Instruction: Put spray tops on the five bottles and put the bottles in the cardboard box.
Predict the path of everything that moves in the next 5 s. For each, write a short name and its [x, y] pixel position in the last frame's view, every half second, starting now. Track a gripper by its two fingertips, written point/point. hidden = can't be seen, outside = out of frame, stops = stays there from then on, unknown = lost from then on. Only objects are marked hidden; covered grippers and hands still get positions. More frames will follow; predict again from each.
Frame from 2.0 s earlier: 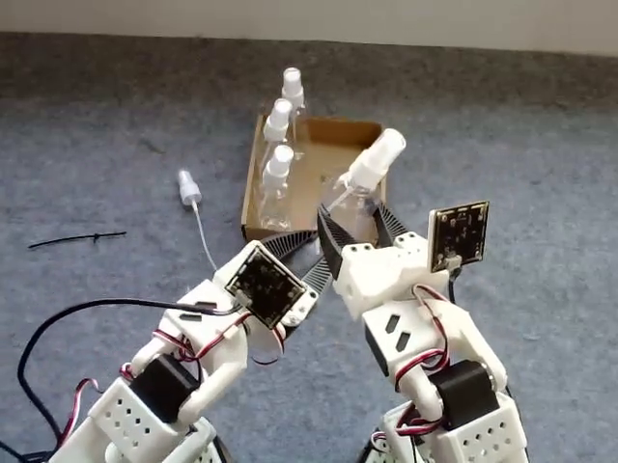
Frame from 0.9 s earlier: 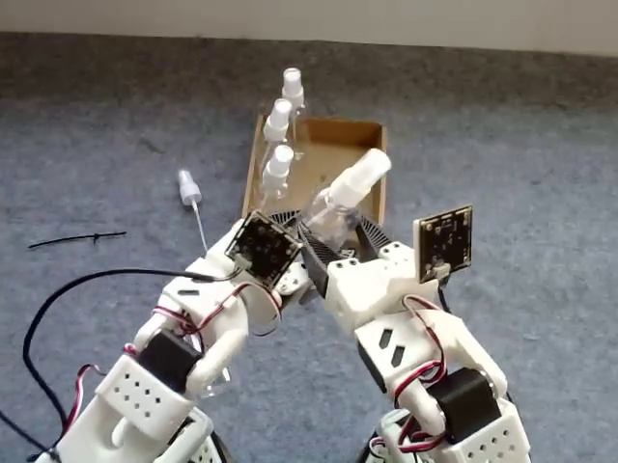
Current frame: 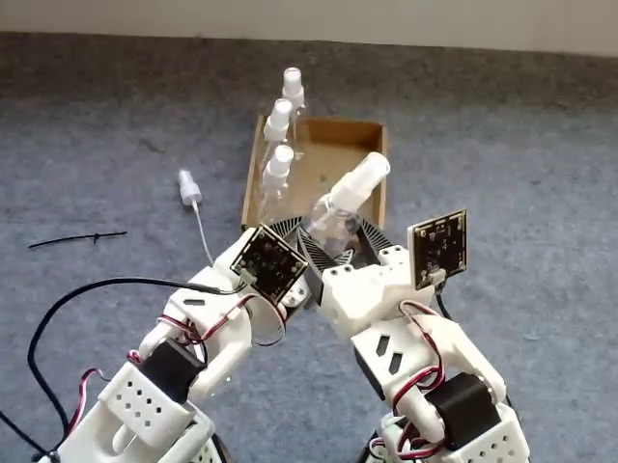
clear bottle with white spray top: [334, 218] [340, 208] [341, 207] [342, 208] [361, 206] [331, 193] [324, 172] [334, 145] [343, 118] [351, 117] [356, 118]
left gripper: [304, 218]/[353, 251] [306, 214]/[351, 247] [307, 214]/[340, 249] [305, 215]/[341, 255] [296, 237]/[339, 267] [224, 208]/[273, 227] [193, 202]/[244, 214] [191, 210]/[239, 221] [188, 218]/[235, 227] stops
right gripper: [298, 227]/[354, 217] [301, 214]/[366, 202] [306, 202]/[373, 192] [308, 201]/[367, 195] [331, 191]/[388, 187] [306, 199]/[354, 189] [302, 181]/[346, 171] [312, 146]/[354, 140] [322, 111]/[361, 109] [329, 109]/[368, 108] [334, 111]/[373, 109]

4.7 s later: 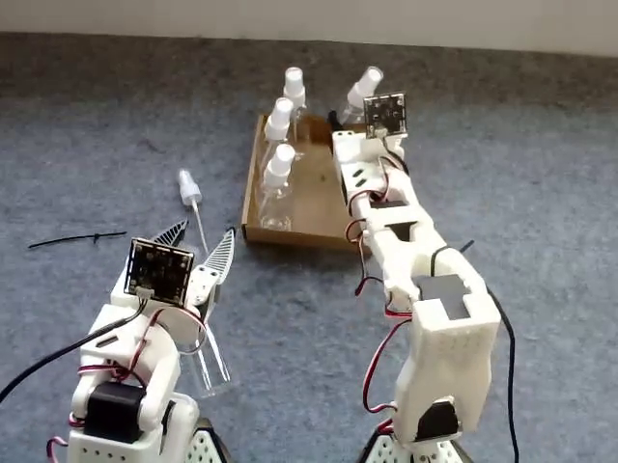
left gripper: [187, 220]/[234, 229] [187, 220]/[234, 229] [187, 220]/[234, 229] [187, 220]/[234, 229] [187, 220]/[234, 229] [190, 218]/[236, 228] [165, 213]/[215, 216] [127, 207]/[183, 201] outside outside outside
right gripper: [331, 112]/[371, 110] [335, 110]/[374, 109] [340, 113]/[379, 111] [342, 106]/[386, 105] [343, 95]/[393, 95] [346, 76]/[398, 76] [345, 56]/[397, 54] [277, 135]/[318, 121] [185, 266]/[217, 243] [185, 327]/[222, 305] [243, 330]/[284, 314]

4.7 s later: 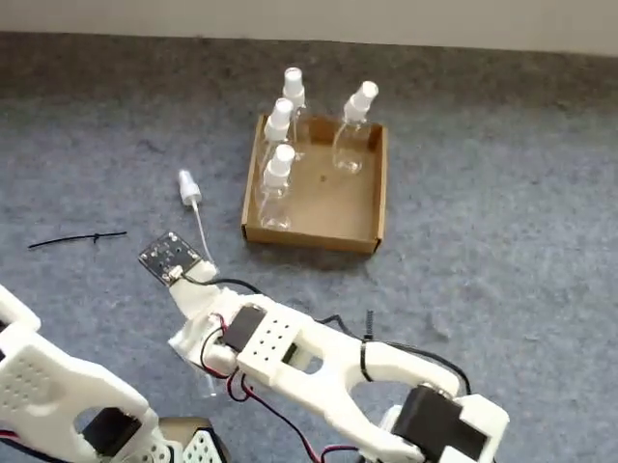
clear plastic bottle: [205, 345] hidden hidden hidden hidden [485, 290] [486, 286] [486, 285] [486, 283] [485, 282] [486, 277]
left gripper: outside outside outside [104, 164]/[155, 159] [135, 170]/[181, 166] [161, 177]/[203, 175] [167, 188]/[205, 185] [167, 188]/[204, 185] [170, 189]/[203, 187] [177, 188]/[200, 186] [173, 181]/[192, 179]
right gripper: [185, 351]/[224, 330] [281, 315]/[323, 304] [377, 279]/[423, 278] [463, 253]/[509, 260] [461, 265]/[506, 272] [461, 272]/[504, 279] [458, 266]/[506, 274] [453, 260]/[505, 268] [452, 251]/[504, 259] stops

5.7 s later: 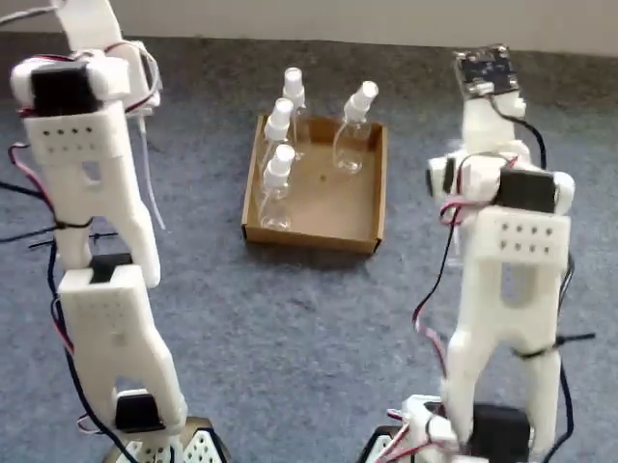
clear plastic bottle: [475, 217] [311, 227] [300, 275] [302, 280] [302, 280] [303, 278] [310, 268] [320, 258] stops
white spray top with tube: [144, 140] [109, 188] [215, 108] [287, 114] [282, 108] [292, 135] [315, 178] [322, 209] [320, 213] stops
left gripper: [128, 100]/[150, 98] [73, 75]/[104, 75] [197, 26]/[236, 28] [282, 36]/[318, 40] [275, 28]/[314, 34] [292, 61]/[328, 70] [316, 119]/[347, 130] [308, 155]/[340, 168] [280, 144]/[321, 160] [285, 145]/[324, 162] [303, 148]/[343, 164]
right gripper: [435, 189]/[490, 193] [271, 218]/[319, 196] [257, 261]/[294, 229] [258, 267]/[295, 232] [258, 267]/[295, 232] [261, 264]/[299, 231] [274, 253]/[319, 225] [289, 239]/[338, 217] [288, 234]/[337, 211] [288, 238]/[335, 211] [288, 239]/[337, 212]

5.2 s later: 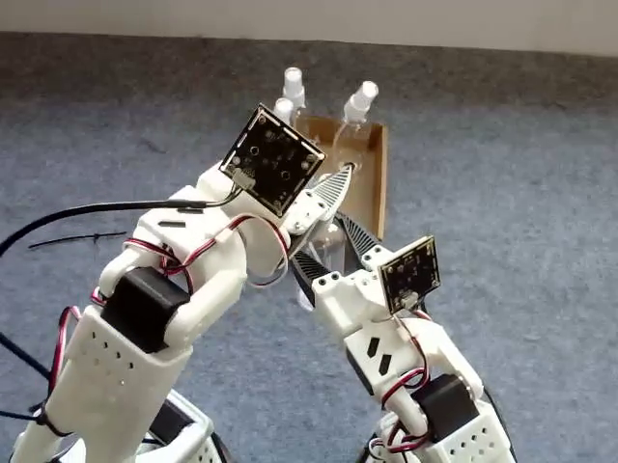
clear plastic bottle: [322, 260] [325, 257] [339, 244] [351, 206] [341, 190] [337, 227] [336, 243] [342, 227] [348, 211] [352, 201] [354, 200]
white spray top with tube: [320, 217] [318, 217] [332, 204] [346, 157] [341, 139] [353, 192] [359, 216] [357, 197] [355, 178] [356, 166] [359, 163]
left gripper: [311, 150]/[351, 165] [298, 143]/[339, 159] [257, 155]/[301, 175] [229, 200]/[275, 226] [266, 231]/[311, 265] [284, 236]/[329, 275] [293, 238]/[337, 281] [286, 236]/[329, 279] [279, 235]/[321, 276] stops
right gripper: [289, 240]/[337, 213] [288, 237]/[333, 209] [301, 218]/[348, 194] [316, 171]/[368, 155] [310, 155]/[365, 142] [317, 194]/[374, 183] [322, 211]/[378, 202] [326, 195]/[377, 188] [330, 178]/[375, 173] [333, 168]/[375, 163] [335, 167]/[377, 162]

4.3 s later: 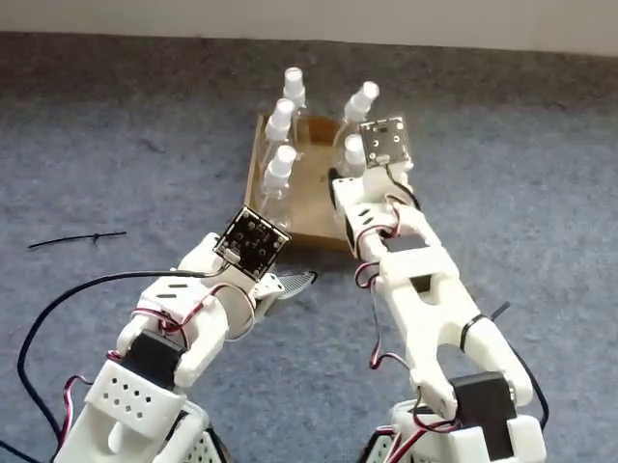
clear plastic bottle: [351, 202] [354, 200] [357, 194] [358, 193] [356, 189] [351, 201] [352, 202] [354, 203] [354, 204] [351, 205] [349, 206]
white spray top with tube: [354, 167] [358, 164] [363, 157] [366, 156] [365, 153] [355, 167] [358, 168] [365, 170] [363, 171] [357, 176] [354, 178]
left gripper: [275, 234]/[317, 275] [275, 234]/[317, 275] [275, 234]/[317, 275] [275, 234]/[317, 275] [275, 234]/[317, 275] [275, 234]/[317, 275] [275, 234]/[317, 275] [275, 234]/[317, 275] [275, 234]/[317, 275] [275, 234]/[317, 275] [224, 211]/[276, 236]
right gripper: [332, 169]/[375, 164] [334, 167]/[376, 163] [339, 160]/[381, 156] [342, 162]/[383, 155] [340, 152]/[383, 150] [332, 168]/[375, 165] [333, 170]/[383, 166] [335, 170]/[400, 165] [336, 164]/[413, 158] [340, 154]/[424, 147] [362, 166]/[410, 159]

